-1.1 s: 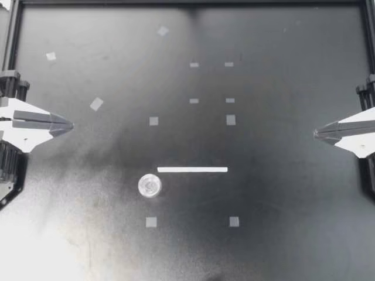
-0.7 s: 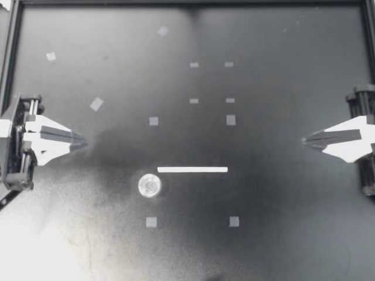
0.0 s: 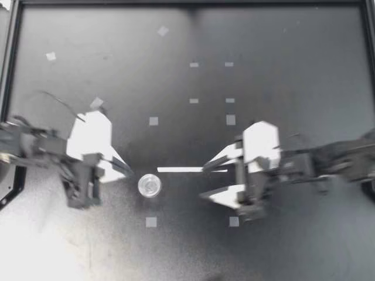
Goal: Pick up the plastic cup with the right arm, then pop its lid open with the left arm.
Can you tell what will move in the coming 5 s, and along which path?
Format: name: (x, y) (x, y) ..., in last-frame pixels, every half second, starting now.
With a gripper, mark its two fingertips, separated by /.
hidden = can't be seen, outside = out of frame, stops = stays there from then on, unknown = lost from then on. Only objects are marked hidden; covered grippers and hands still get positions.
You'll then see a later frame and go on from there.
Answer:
clear plastic cup: (150, 186) (150, 186) (150, 186) (150, 186) (150, 185) (151, 185) (153, 186) (157, 183) (162, 179) (168, 175) (169, 174)
clear plastic lid: (149, 186) (149, 186) (149, 186) (149, 186) (149, 185) (147, 184) (147, 185) (151, 182) (158, 178) (166, 174) (176, 173)
robot's left gripper: (126, 167)/(126, 167) (141, 174)/(141, 174) (140, 176)/(140, 176) (139, 176)/(139, 176) (136, 176)/(136, 176) (136, 177)/(136, 177) (133, 177)/(133, 177) (128, 170)/(128, 170) (128, 164)/(128, 164) (134, 165)/(131, 168) (136, 171)/(129, 172)
robot's right gripper: (206, 195)/(207, 162) (175, 199)/(177, 167) (166, 196)/(169, 165) (164, 196)/(166, 165) (161, 197)/(164, 165) (156, 197)/(160, 166) (156, 193)/(159, 170) (159, 191)/(160, 173) (170, 179)/(168, 164) (178, 180)/(176, 165) (166, 180)/(164, 165)

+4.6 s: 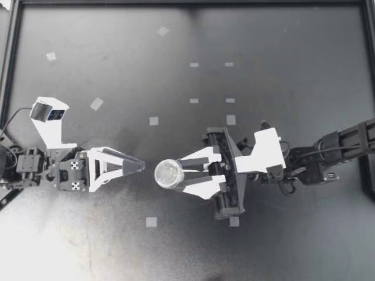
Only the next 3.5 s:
clear plastic lid: (168, 173) (178, 173) (188, 173) (198, 172) (202, 171) (202, 173) stops
robot's left gripper: (135, 164)/(130, 169) (135, 172)/(128, 172) (135, 172)/(129, 173) (135, 168)/(130, 182) (134, 149)/(134, 176) stops
robot's right gripper: (176, 179)/(174, 164) (164, 180)/(162, 165) (160, 181)/(159, 167) (170, 177)/(169, 164) (173, 179)/(172, 165) stops

